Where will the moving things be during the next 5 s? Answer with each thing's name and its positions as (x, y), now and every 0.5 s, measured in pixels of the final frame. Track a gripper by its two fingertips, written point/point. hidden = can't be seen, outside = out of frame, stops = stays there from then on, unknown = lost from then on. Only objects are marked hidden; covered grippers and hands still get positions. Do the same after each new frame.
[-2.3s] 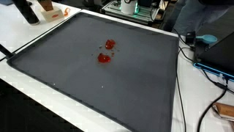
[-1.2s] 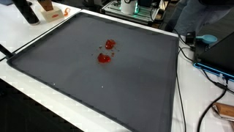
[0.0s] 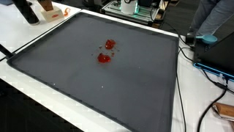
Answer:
thin wooden stick: hidden hidden hidden hidden hidden (102, 15) (99, 28) (95, 35) (94, 37) (94, 39) (94, 41)
gripper: outside outside outside outside outside (99, 8)/(101, 8) (95, 22)/(97, 22) (92, 29)/(94, 29) (91, 35)/(92, 34) (92, 37)/(93, 37) (90, 36)/(91, 36)

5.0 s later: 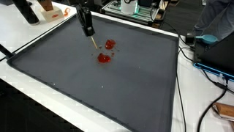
thin wooden stick: (94, 41) (93, 35) (93, 29) (93, 25) (91, 24) (91, 25) (92, 29) (93, 36) (94, 42) (94, 46) (95, 48)
gripper: (90, 36)/(91, 36) (90, 30)/(91, 31) (90, 22)/(91, 23) (89, 16)/(90, 17) (89, 16)/(90, 17) (89, 18)/(90, 20) (92, 24)/(92, 26) (91, 31)/(92, 33) (90, 37)/(90, 39) (89, 40)/(89, 42) (89, 42)/(89, 44)

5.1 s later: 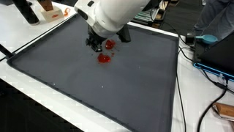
thin wooden stick: (95, 48) (92, 46) (90, 43) (93, 38) (97, 31) (100, 22) (101, 21) (101, 25) (103, 35) (103, 42) (103, 48)
gripper: (89, 42)/(90, 45) (90, 43)/(91, 46) (87, 40)/(88, 42) (88, 33)/(89, 35) (94, 23)/(95, 25) (97, 13)/(99, 15) (98, 13)/(99, 14) (98, 16)/(99, 17) (100, 28)/(102, 29) (101, 36)/(103, 37) (100, 42)/(102, 44)

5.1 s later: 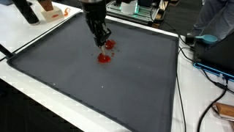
thin wooden stick: (103, 50) (102, 52) (101, 54) (101, 56) (100, 58) (100, 58) (99, 54) (98, 40) (98, 30) (100, 29) (103, 33)
gripper: (100, 44)/(101, 45) (99, 47)/(100, 48) (98, 48)/(99, 49) (97, 51)/(99, 52) (97, 53)/(99, 54) (97, 53)/(99, 55) (96, 49)/(98, 51) (94, 33)/(96, 35) (95, 21)/(97, 22) stops

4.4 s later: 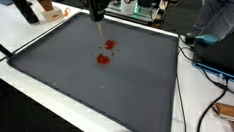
thin wooden stick: (100, 28) (103, 32) (105, 37) (107, 42) (109, 48) (110, 53) (110, 56) (110, 59) (109, 60) (108, 60) (107, 59)
gripper: (96, 19)/(98, 21) (96, 19)/(98, 21) (100, 26)/(103, 27) (103, 38)/(105, 38) (105, 45)/(107, 45) (104, 49)/(106, 49) (104, 53)/(106, 53) (104, 55)/(106, 55) (104, 57)/(105, 56) (103, 57)/(105, 56) (101, 56)/(103, 56)

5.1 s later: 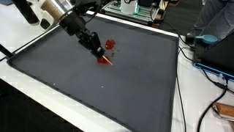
thin wooden stick: (107, 59) (103, 56) (99, 52) (96, 48) (95, 45) (95, 44) (93, 44) (89, 46) (86, 45) stops
gripper: (101, 55)/(102, 55) (97, 52)/(99, 52) (92, 46)/(94, 46) (90, 42)/(92, 42) (89, 39)/(91, 40) (89, 38)/(91, 38) (89, 38)/(91, 38) (85, 40)/(87, 41) (83, 40)/(84, 43) (82, 39)/(83, 41) (83, 41)/(84, 43)

